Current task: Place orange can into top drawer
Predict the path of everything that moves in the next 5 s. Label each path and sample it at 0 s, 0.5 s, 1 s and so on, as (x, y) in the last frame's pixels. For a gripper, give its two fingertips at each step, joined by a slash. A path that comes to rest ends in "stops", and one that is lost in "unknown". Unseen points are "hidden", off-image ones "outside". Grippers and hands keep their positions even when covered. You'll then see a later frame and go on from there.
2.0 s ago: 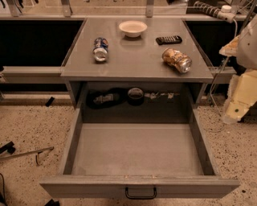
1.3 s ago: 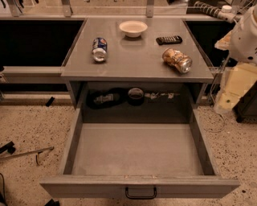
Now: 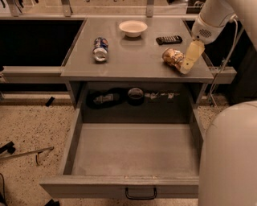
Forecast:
orange can: (177, 60) (177, 60) (177, 60) (177, 60) (177, 60) (177, 60) (177, 58) (178, 58) (185, 66) (190, 77) (193, 89)
robot gripper: (184, 72)/(188, 43) (176, 71)/(182, 44) (172, 70)/(180, 45) (170, 70)/(178, 46) (170, 72)/(178, 47) (171, 72)/(179, 50) (173, 70)/(178, 54) (176, 69)/(181, 54) (185, 77)/(188, 61) (192, 89)/(195, 70) (194, 101)/(197, 81)

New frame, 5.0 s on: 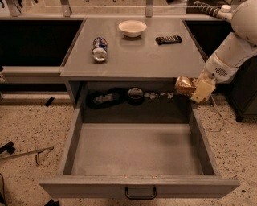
orange can: (193, 89) (192, 89) (187, 100) (182, 117) (176, 134) (163, 130) (150, 126) (143, 128) (137, 129) (133, 131) (134, 132)
robot gripper: (194, 101)/(197, 81) (193, 101)/(195, 81) (189, 112)/(191, 91) (184, 130)/(184, 107) (179, 148)/(178, 122) (166, 143)/(165, 120) (153, 139)/(152, 117) (147, 140)/(145, 119) (140, 141)/(138, 122) (136, 142)/(133, 125) (137, 144)/(135, 127)

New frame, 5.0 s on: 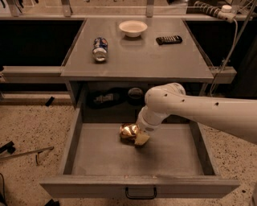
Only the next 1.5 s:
robot gripper: (137, 144)/(135, 127) (137, 144)/(135, 127) (137, 144)/(135, 127) (138, 150)/(136, 121)

